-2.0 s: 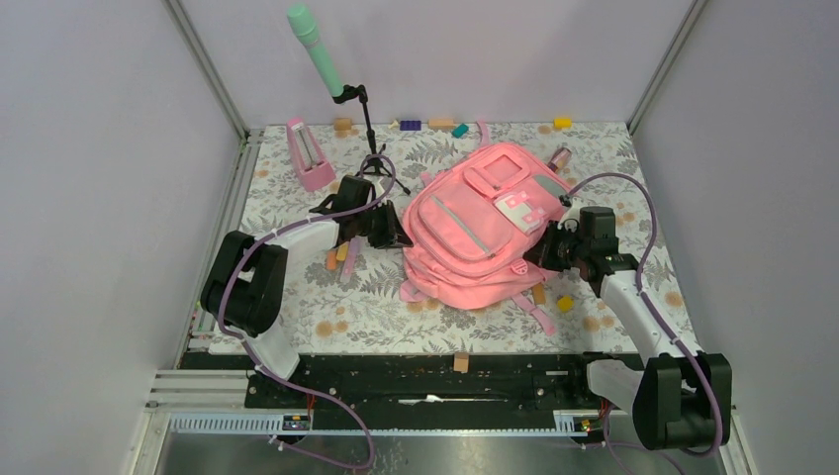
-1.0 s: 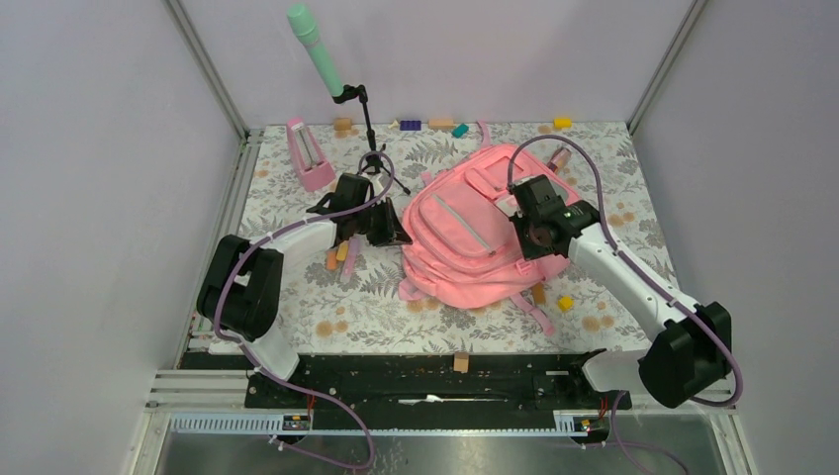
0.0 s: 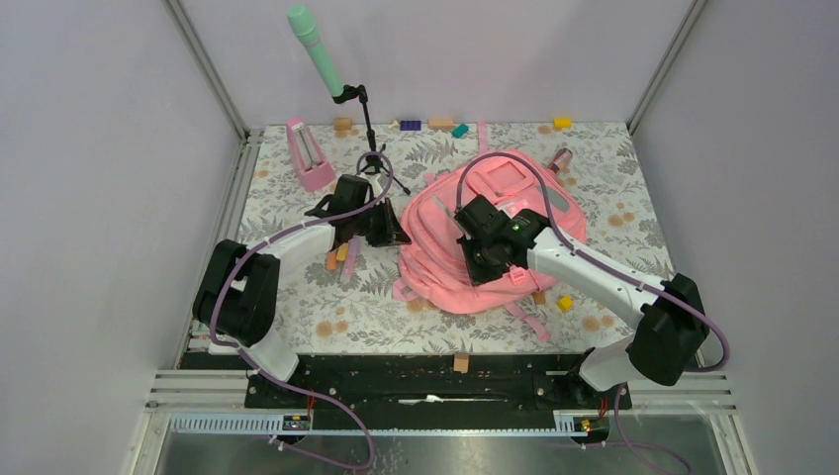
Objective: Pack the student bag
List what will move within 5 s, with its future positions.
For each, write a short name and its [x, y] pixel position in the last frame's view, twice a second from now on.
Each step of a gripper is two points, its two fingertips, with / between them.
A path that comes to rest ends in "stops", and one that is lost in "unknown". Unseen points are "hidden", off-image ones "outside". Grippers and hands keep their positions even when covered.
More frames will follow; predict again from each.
robot's left gripper: [410, 241]/[410, 241] [414, 242]/[414, 242] [396, 225]/[419, 227] [415, 247]/[437, 269] [422, 255]/[444, 276] [438, 262]/[443, 266] [438, 266]/[439, 267] [435, 263]/[436, 263] [434, 264]/[434, 264] [433, 265]/[433, 265] [432, 258]/[433, 258]
robot's right gripper: [474, 283]/[474, 283] [447, 270]/[447, 270] [439, 261]/[439, 261] [442, 255]/[442, 255] [443, 253]/[443, 253] [443, 252]/[443, 252] [454, 233]/[481, 244] [473, 275]/[502, 263] [472, 277]/[496, 260] [472, 275]/[491, 262] [483, 258]/[483, 258]

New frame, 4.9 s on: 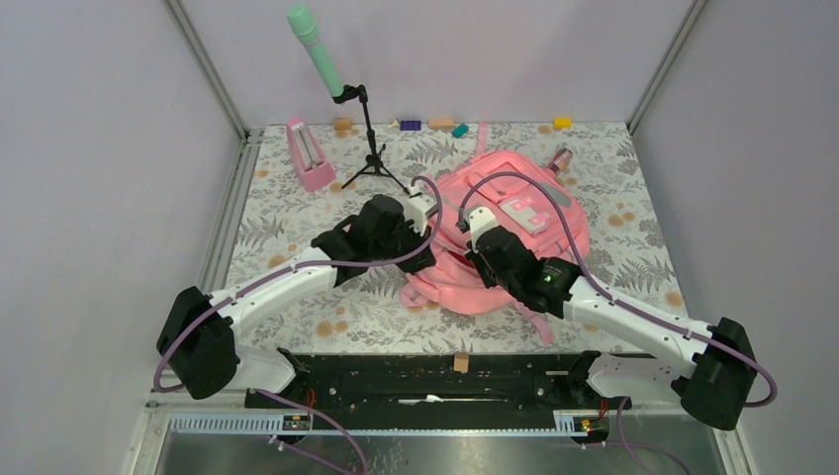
pink backpack: [496, 234] [497, 237] [498, 244] [497, 245] [497, 245] [497, 245] [497, 247] [497, 249] [497, 252] stops
robot's left gripper: [434, 260]/[434, 261] [415, 236]/[416, 236] [413, 215]/[413, 215] [426, 204]/[427, 205] [405, 193]/[429, 199] [388, 191]/[416, 202] [436, 201]/[455, 240] [462, 213]/[463, 215] [451, 227]/[451, 229] [445, 236]/[445, 238] [445, 239]/[445, 240]
robot's right gripper: [482, 260]/[482, 260] [493, 252]/[493, 252] [495, 253]/[495, 253] [491, 256]/[491, 256] [503, 246]/[503, 246] [506, 233]/[506, 233] [500, 247]/[500, 247] [490, 255]/[515, 246] [540, 191]/[581, 204] [536, 150]/[566, 169] [537, 140]/[562, 157]

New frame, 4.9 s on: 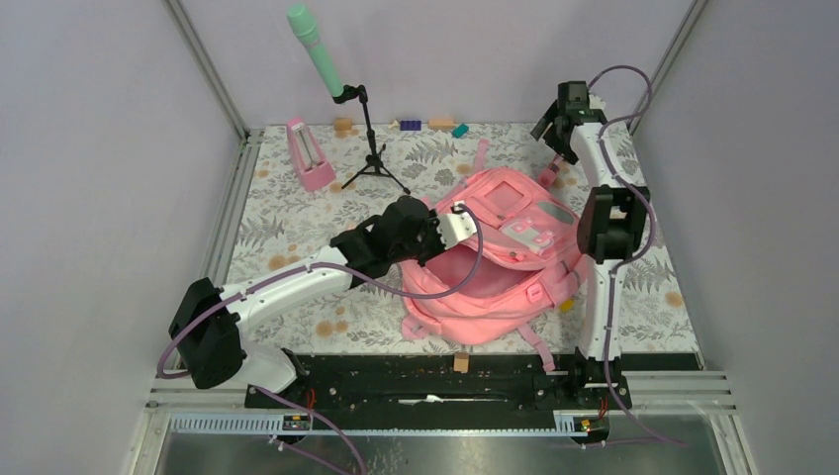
pink backpack: [493, 256] [493, 256] [492, 256] [492, 257] [492, 257] [493, 258] [492, 260] [492, 261] [488, 258] [484, 254] [478, 244]
clear tube with pink cap: [553, 169] [553, 169] [553, 170] [560, 162] [573, 143] [577, 162] [555, 254] [537, 315] [520, 295] [504, 269] [496, 251]
robot's right gripper: [538, 140]/[563, 157] [536, 159]/[560, 175] [546, 170]/[558, 181] [548, 171]/[560, 181] [561, 147]/[574, 157] [566, 155]/[582, 165] [543, 265]/[557, 274] [526, 322]/[539, 331] [501, 298]/[513, 307] [498, 260]/[507, 273] [489, 234]/[498, 247]

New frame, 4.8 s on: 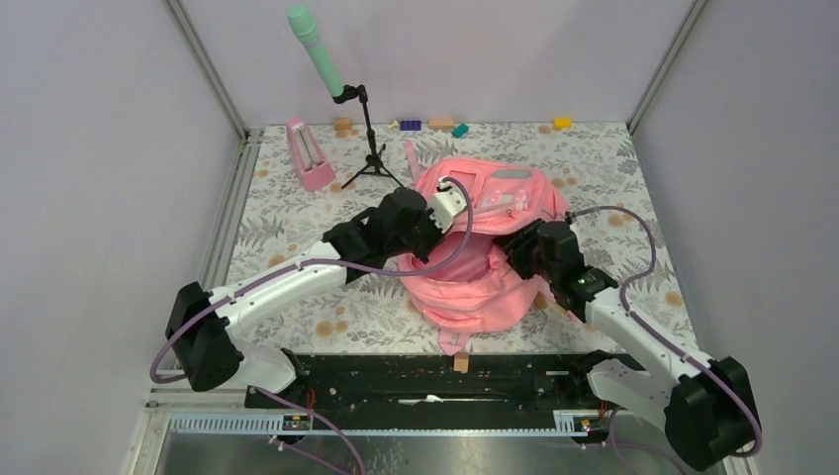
pink backpack: [480, 245] [472, 241] [465, 237] [460, 233] [458, 231] [459, 232] stops
clear tube with pink cap: [498, 255] [492, 242] [483, 229] hidden hidden hidden hidden hidden hidden hidden hidden
green microphone on black tripod: [349, 100] [343, 96] [337, 94] [326, 96] [321, 98] stops
robot's left gripper: [444, 237]/[445, 238] [437, 234]/[438, 235] [437, 232]/[438, 233] [438, 230]/[439, 232] [440, 232]/[441, 233] [443, 236]/[444, 237] [449, 235]/[471, 267] [403, 223]/[433, 252] [361, 229]/[394, 237] [377, 247]/[404, 258] [389, 251]/[411, 266]
robot's right gripper: [496, 239]/[505, 252] [480, 223]/[489, 236] [485, 213]/[496, 225] [468, 206]/[480, 216] [464, 200]/[486, 213] [478, 207]/[505, 218] [505, 238]/[535, 248] [500, 253]/[528, 262] [488, 247]/[511, 259] [499, 250]/[499, 250] [522, 239]/[522, 239]

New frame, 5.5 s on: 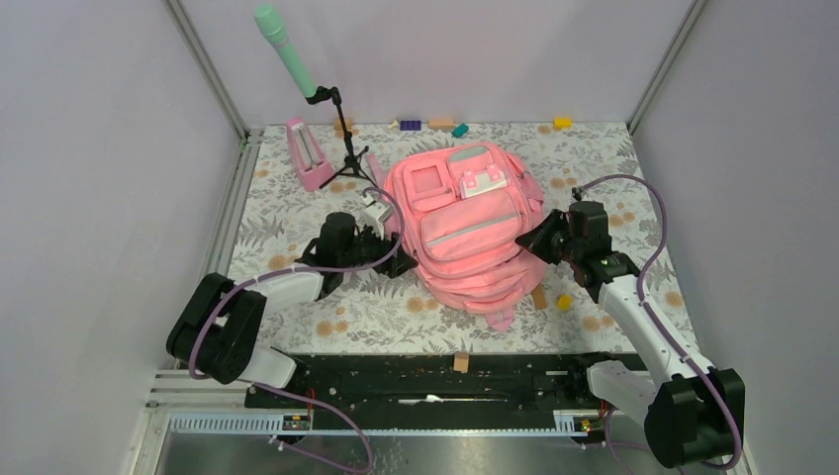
robot's left gripper: [403, 252]/[417, 262] [410, 259]/[416, 263] [413, 261]/[414, 262] [419, 273]/[421, 274] [441, 286]/[442, 287] [461, 289]/[462, 290] [499, 280]/[500, 281] [484, 279]/[505, 291] [439, 285]/[468, 290] [420, 284]/[450, 283] [420, 289]/[436, 287]
robot's right gripper: [518, 240]/[518, 240] [517, 240]/[517, 240] [517, 241]/[517, 241] [517, 241]/[517, 241] [517, 239]/[517, 239] [517, 242]/[517, 242] [518, 245]/[518, 245] [515, 251]/[533, 258] [495, 279]/[514, 277] [489, 281]/[506, 278] [501, 277]/[501, 277]

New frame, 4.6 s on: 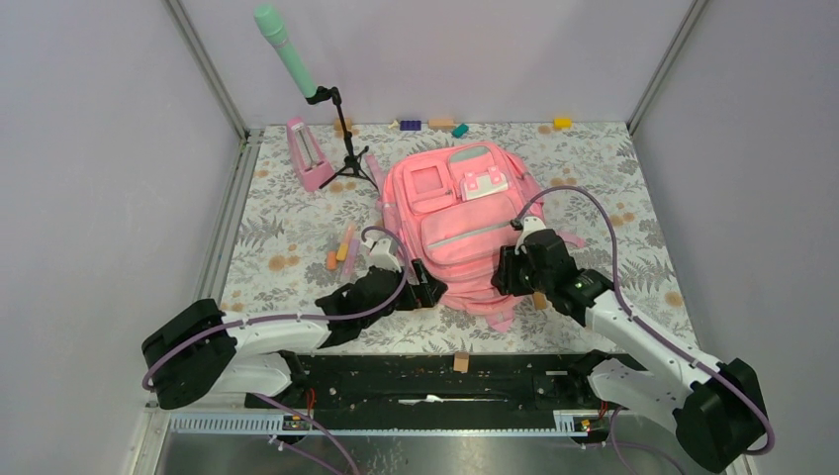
pink backpack: [464, 228] [464, 228] [464, 228] [465, 228] [463, 226] [463, 217] [466, 214] [467, 213] [465, 213] [457, 216] [450, 217]
green microphone on black tripod: [320, 98] [320, 98] [320, 98] [320, 98] [320, 98] [320, 99] [318, 99] [317, 100] [317, 100] [309, 103] [302, 106]
robot's left gripper: [416, 287]/[445, 285] [422, 289]/[436, 287] [436, 284]/[436, 284] [425, 279]/[426, 279] [410, 269]/[410, 268] [394, 269]/[394, 269] [412, 233]/[436, 231] [420, 235]/[444, 227] [436, 235]/[438, 234] [420, 234]/[422, 234] [411, 237]/[413, 237]
robot's right gripper: [492, 281]/[503, 279] [504, 276]/[504, 276] [516, 273]/[516, 273] [531, 264]/[531, 264] [534, 251]/[534, 251] [540, 230]/[540, 230] [536, 225]/[536, 225] [535, 224]/[535, 224] [536, 223]/[536, 223] [531, 226]/[531, 226] [521, 225]/[521, 225]

